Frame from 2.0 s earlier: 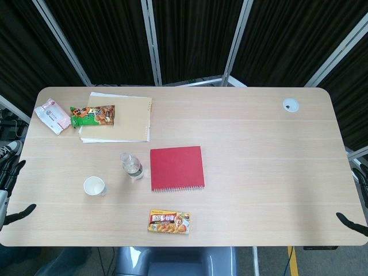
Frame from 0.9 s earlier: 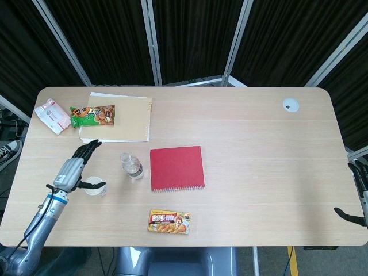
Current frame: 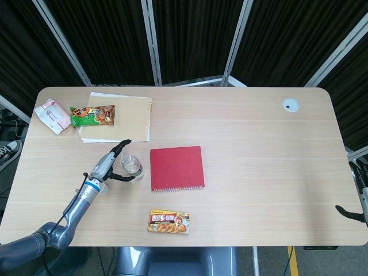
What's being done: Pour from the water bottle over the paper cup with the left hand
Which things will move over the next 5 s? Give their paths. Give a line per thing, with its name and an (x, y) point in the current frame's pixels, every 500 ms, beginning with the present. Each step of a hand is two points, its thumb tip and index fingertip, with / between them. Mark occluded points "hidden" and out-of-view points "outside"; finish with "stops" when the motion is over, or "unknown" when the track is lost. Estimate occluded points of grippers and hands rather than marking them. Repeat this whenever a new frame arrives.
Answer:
clear plastic water bottle: (132, 166) (132, 166) (135, 164) (136, 163) (122, 149) (91, 151) (69, 161) (65, 167) (61, 169) (59, 167) (58, 165)
left robot hand: (135, 177)/(131, 141) (143, 177)/(139, 143) (147, 175)/(143, 142) (146, 168)/(146, 158) (134, 155)/(135, 149) (102, 159)/(101, 146) (76, 170)/(77, 153) (67, 177)/(73, 159) (61, 179)/(69, 161) (59, 177)/(67, 160) (60, 174)/(69, 158)
right robot hand: (336, 206)/(349, 162) (335, 206)/(348, 163) (336, 206)/(348, 163) (335, 207)/(347, 163) (337, 208)/(349, 164) (339, 210)/(353, 166) (340, 211)/(354, 167) (341, 211)/(356, 167) stops

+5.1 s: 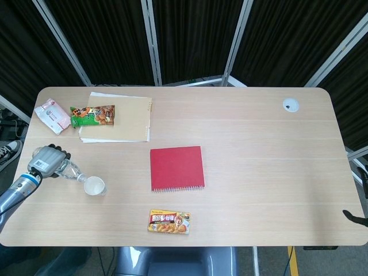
clear plastic water bottle: (58, 164) (57, 163) (57, 164) (61, 166) (73, 161) (110, 157) (148, 166) (142, 168) (135, 170) (132, 174) (132, 176)
left robot hand: (60, 174)/(70, 158) (59, 172)/(69, 157) (60, 173)/(69, 157) (62, 175)/(71, 158) (80, 171)/(85, 156) (123, 165)/(126, 158) (158, 174)/(160, 168) (153, 173)/(154, 168) (147, 176)/(148, 165) (145, 182)/(145, 162) (143, 184)/(137, 150)

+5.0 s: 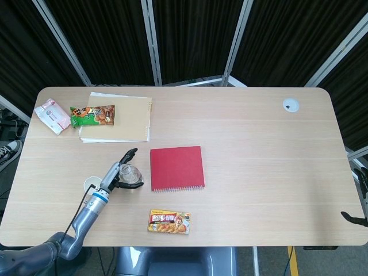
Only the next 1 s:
left robot hand: (143, 183)/(137, 150) (135, 187)/(131, 150) (101, 191)/(95, 149)

